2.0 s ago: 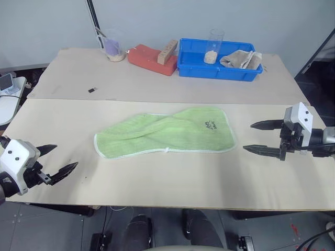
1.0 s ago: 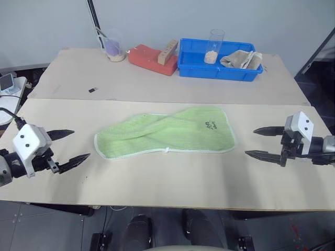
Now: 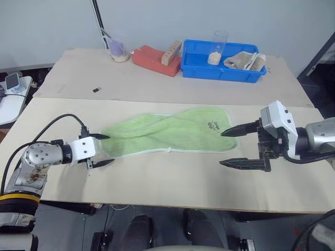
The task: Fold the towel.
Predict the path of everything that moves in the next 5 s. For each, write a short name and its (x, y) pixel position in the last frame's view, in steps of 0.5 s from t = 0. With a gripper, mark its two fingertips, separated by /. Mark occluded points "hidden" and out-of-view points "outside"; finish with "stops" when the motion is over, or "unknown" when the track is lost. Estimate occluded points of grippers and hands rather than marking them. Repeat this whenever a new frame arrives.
green towel: (169, 133) (169, 133) (169, 133) (169, 133) (172, 86) (173, 84) (171, 116) (169, 133) (168, 132) stops
left gripper: (110, 137)/(115, 159) (112, 147)/(115, 157) (111, 152)/(113, 155) (103, 148)/(105, 150) (97, 68)/(99, 70) (93, 66)/(96, 68) (97, 109)/(99, 112) (100, 128)/(103, 132) (104, 121)/(109, 132) (109, 114)/(116, 131) (128, 117)/(132, 140)
right gripper: (220, 134)/(219, 162) (224, 138)/(223, 163) (227, 142)/(227, 160) (237, 141)/(236, 146) (255, 62)/(253, 65) (259, 64)/(257, 66) (251, 109)/(249, 112) (244, 129)/(240, 132) (248, 127)/(239, 131) (253, 124)/(237, 131) (248, 129)/(233, 133)

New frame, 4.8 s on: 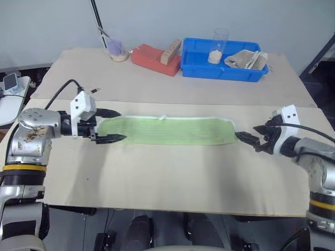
green towel: (167, 131) (167, 131) (167, 131) (168, 132) (170, 133) (172, 135) (173, 135) (174, 135) (181, 135) (197, 134) (199, 134)
left gripper: (121, 115)/(127, 136) (137, 120)/(141, 144) (153, 126)/(155, 152) (151, 128)/(156, 152) (143, 128)/(153, 150) (135, 129)/(149, 147) (113, 143)/(131, 139) (124, 137)/(130, 136) (139, 118)/(143, 119) (204, 126)/(207, 127) (213, 122)/(220, 139)
right gripper: (253, 128)/(234, 133) (242, 131)/(231, 133) (231, 135)/(228, 133) (223, 135)/(220, 135) (208, 133)/(202, 138) (193, 131)/(183, 141) (187, 121)/(177, 139) (188, 115)/(181, 137) (203, 118)/(197, 142) (236, 129)/(226, 153) (241, 125)/(227, 146)

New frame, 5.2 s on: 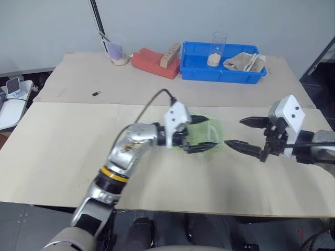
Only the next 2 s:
green towel: (198, 133) (199, 133) (200, 133) (208, 128) (222, 119)
left gripper: (209, 119)/(218, 144) (185, 119)/(192, 146) (165, 122)/(171, 151) (150, 121)/(155, 152) (148, 116)/(154, 146)
right gripper: (239, 121)/(224, 141) (228, 121)/(217, 133) (219, 125)/(213, 129) (221, 123)/(218, 121) (232, 116)/(230, 113)

